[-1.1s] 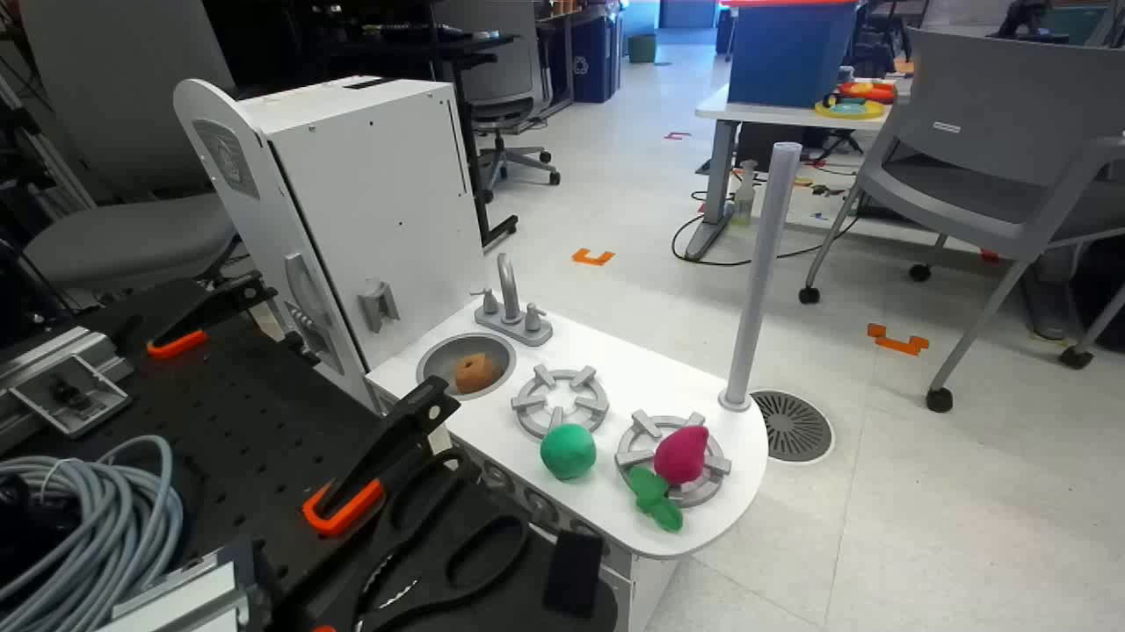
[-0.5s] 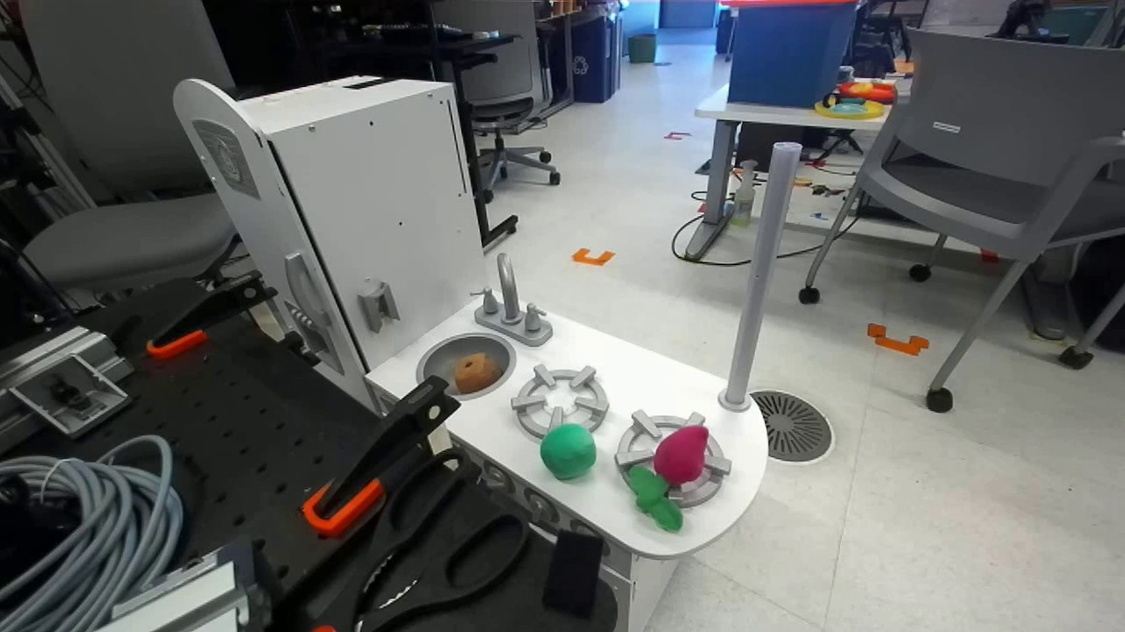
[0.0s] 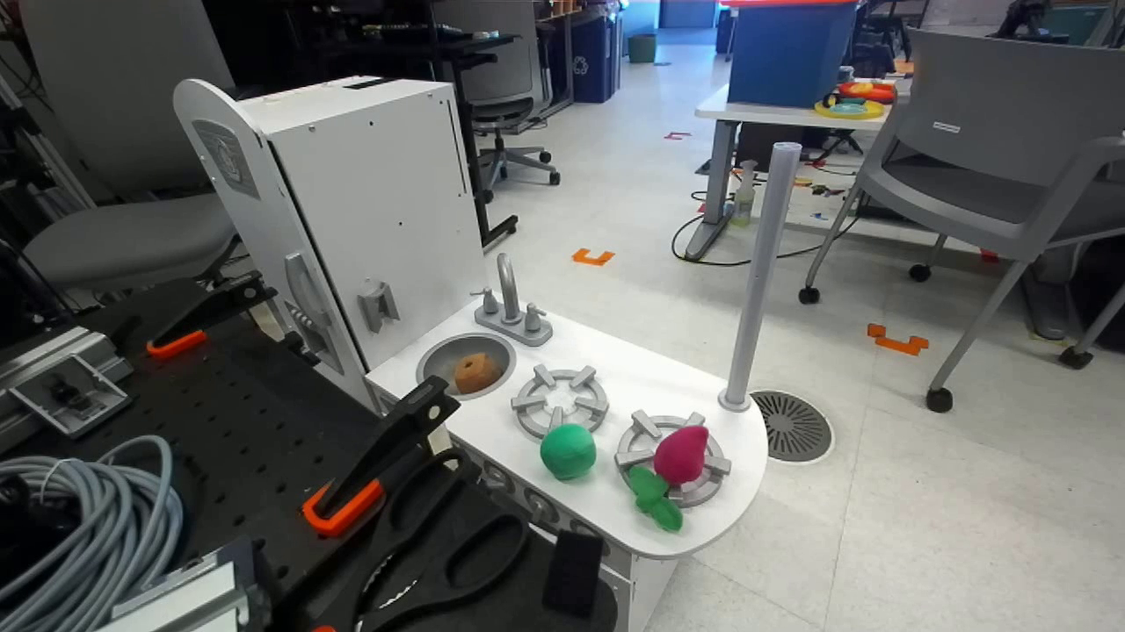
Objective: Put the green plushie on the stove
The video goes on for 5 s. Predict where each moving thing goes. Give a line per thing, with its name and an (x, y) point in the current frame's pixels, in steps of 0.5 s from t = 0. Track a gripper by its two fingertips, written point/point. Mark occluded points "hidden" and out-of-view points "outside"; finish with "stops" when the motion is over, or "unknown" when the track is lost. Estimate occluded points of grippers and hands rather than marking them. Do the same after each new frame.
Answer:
green plush ball: (568, 451) (568, 451) (568, 451) (568, 451) (568, 451) (563, 450) (558, 439) (552, 417) (547, 379) (561, 372) (564, 388)
gripper: outside/(376, 15) (623, 286)/(509, 259) (643, 355)/(562, 330) (617, 405)/(551, 376) (597, 453)/(537, 422) (583, 467)/(546, 446) (567, 458)/(550, 449) (564, 431)/(549, 425) (556, 389)/(541, 384) (571, 385)/(556, 381) (572, 398)/(557, 394)

